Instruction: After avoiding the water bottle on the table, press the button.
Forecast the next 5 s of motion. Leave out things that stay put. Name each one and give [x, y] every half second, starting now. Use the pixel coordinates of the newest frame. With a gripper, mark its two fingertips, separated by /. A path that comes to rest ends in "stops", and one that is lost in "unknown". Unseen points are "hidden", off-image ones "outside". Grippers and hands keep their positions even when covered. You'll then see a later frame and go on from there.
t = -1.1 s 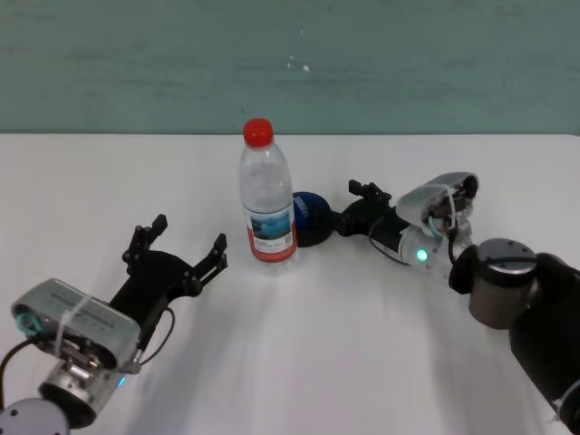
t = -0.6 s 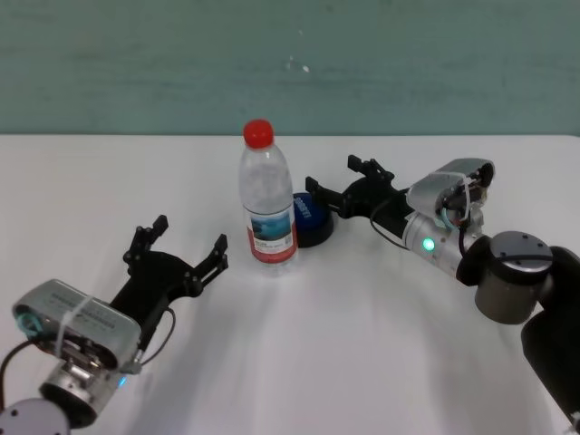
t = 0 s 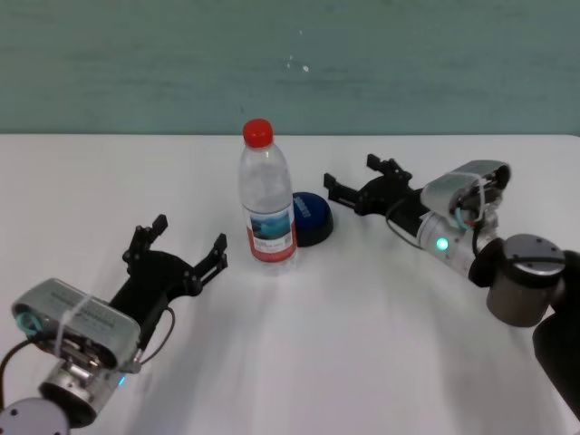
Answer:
right gripper: [328, 177]/[370, 158] [351, 169]/[395, 149] [373, 175]/[420, 154] [364, 198]/[411, 177] [355, 221]/[401, 200] [346, 240]/[392, 217] [345, 247]/[392, 223] [342, 247]/[389, 222] stops

